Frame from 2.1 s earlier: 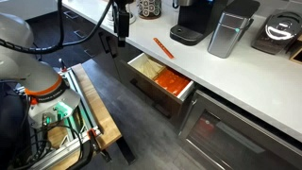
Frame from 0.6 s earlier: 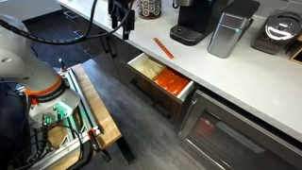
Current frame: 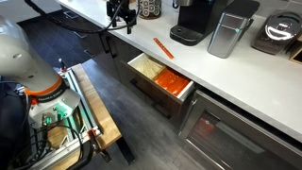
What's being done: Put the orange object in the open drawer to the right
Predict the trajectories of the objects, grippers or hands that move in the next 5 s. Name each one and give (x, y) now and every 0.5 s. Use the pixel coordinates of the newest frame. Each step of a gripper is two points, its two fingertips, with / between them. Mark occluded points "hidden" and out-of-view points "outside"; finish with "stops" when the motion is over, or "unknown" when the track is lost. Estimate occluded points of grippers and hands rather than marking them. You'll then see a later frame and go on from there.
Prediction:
gripper: (129, 34)/(116, 28) (130, 33)/(116, 28) (141, 36)/(125, 33) (148, 35)/(133, 34) (148, 34)/(133, 34) (148, 33)/(133, 33) (156, 35)/(141, 37) (162, 41)/(148, 44) (165, 45)/(154, 47) (162, 47)/(160, 48) (164, 46)/(164, 46)

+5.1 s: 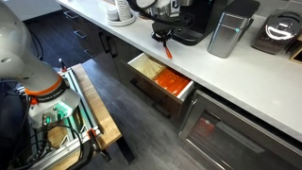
orange stick packet: (167, 49) (163, 51) (159, 64) (155, 79) (161, 83) (166, 83) (169, 83) stops
gripper: (165, 46)/(165, 46) (162, 47)/(162, 47) (152, 65)/(152, 65) (152, 75)/(152, 75) (161, 79)/(160, 79) (167, 80)/(167, 80) (169, 77)/(169, 77) (172, 75)/(167, 76) (180, 66)/(165, 69) (179, 55)/(160, 56) (178, 43)/(159, 45)

